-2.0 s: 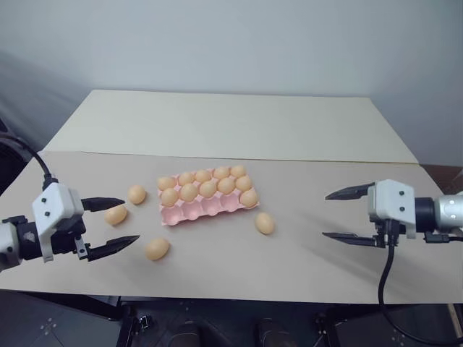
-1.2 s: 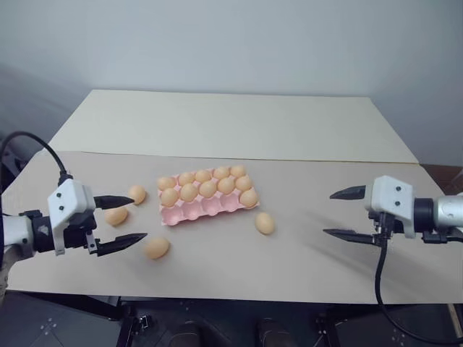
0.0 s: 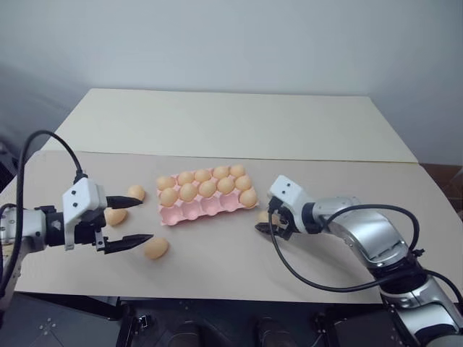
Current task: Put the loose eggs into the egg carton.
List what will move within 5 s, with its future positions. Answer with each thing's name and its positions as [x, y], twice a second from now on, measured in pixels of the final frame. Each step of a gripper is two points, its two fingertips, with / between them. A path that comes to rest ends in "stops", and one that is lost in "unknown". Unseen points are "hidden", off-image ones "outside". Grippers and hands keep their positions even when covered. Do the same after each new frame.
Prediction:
brown egg: [267, 220] [262, 214] [231, 181] [222, 192] [226, 200] stops
brown egg: [156, 249] [156, 249] [153, 249] [153, 249] [153, 249] [153, 249] [153, 249] [150, 247] [148, 244] [172, 221] [196, 198]
left gripper: [143, 202]/[154, 236] [144, 203]/[154, 236] [145, 204]/[156, 236] [144, 205]/[155, 237] [143, 205]/[153, 237] [124, 222]/[136, 254] [131, 228]/[141, 260] [144, 232]/[153, 258] [152, 233]/[161, 252] [177, 211]/[185, 230] [203, 189]/[208, 208]
right gripper: [268, 205]/[255, 226] [262, 204]/[251, 217] [232, 172]/[221, 184] [220, 181]/[209, 194] [229, 183]/[218, 200] [266, 223]/[262, 245] [266, 225]/[262, 246] [267, 223]/[262, 244] [268, 223]/[262, 244] [269, 220]/[262, 240] [271, 216]/[262, 235]

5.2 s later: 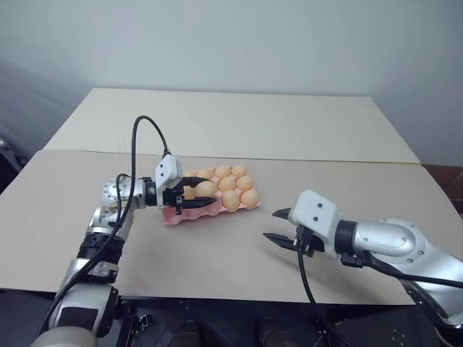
brown egg: [205, 189] [209, 195] [211, 200] [213, 205] stops
brown egg: hidden hidden hidden [116, 213] [117, 213] [118, 212] [116, 214] [110, 221] [150, 208] [183, 204] [190, 208]
left gripper: [213, 181]/[218, 200] [184, 190]/[192, 210] [145, 200]/[156, 223] [103, 210]/[121, 234] [110, 206]/[128, 226] [117, 203]/[135, 218] [122, 202]/[139, 213] [121, 210]/[132, 219] [165, 197]/[172, 209] [197, 187]/[202, 205] [188, 180]/[195, 203]
right gripper: [272, 215]/[263, 233] [273, 215]/[265, 236] [275, 216]/[268, 240] [277, 213]/[273, 248] [279, 213]/[273, 249] [281, 213]/[274, 250] [282, 213]/[274, 250] [282, 210]/[274, 247] [280, 207]/[269, 242] [280, 209]/[268, 243] [282, 211]/[270, 245]

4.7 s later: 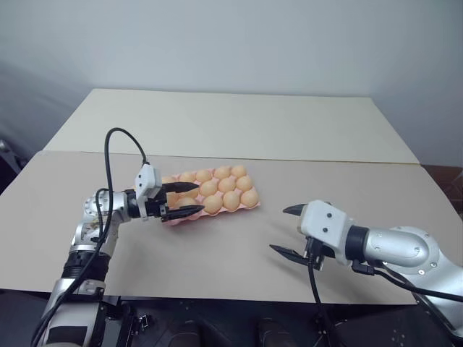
brown egg: hidden hidden hidden [138, 194] [138, 194] [139, 194] [131, 194] [136, 197] [161, 203] [170, 210] [171, 212]
left gripper: [200, 186]/[205, 207] [180, 176]/[189, 201] [133, 189]/[151, 213] [97, 197]/[123, 219] [121, 182]/[146, 197] [136, 183]/[159, 195] [133, 185]/[150, 194] [147, 187]/[157, 199] [175, 194]/[180, 208] [181, 192]/[186, 213] [158, 195]/[166, 219]
right gripper: [282, 211]/[269, 245] [282, 210]/[270, 244] [283, 211]/[272, 246] [283, 211]/[275, 246] [285, 209]/[276, 244] [289, 208]/[279, 244] [290, 207]/[280, 243] [284, 206]/[275, 244] [284, 204]/[273, 242] [285, 206]/[272, 243] [293, 206]/[282, 243]

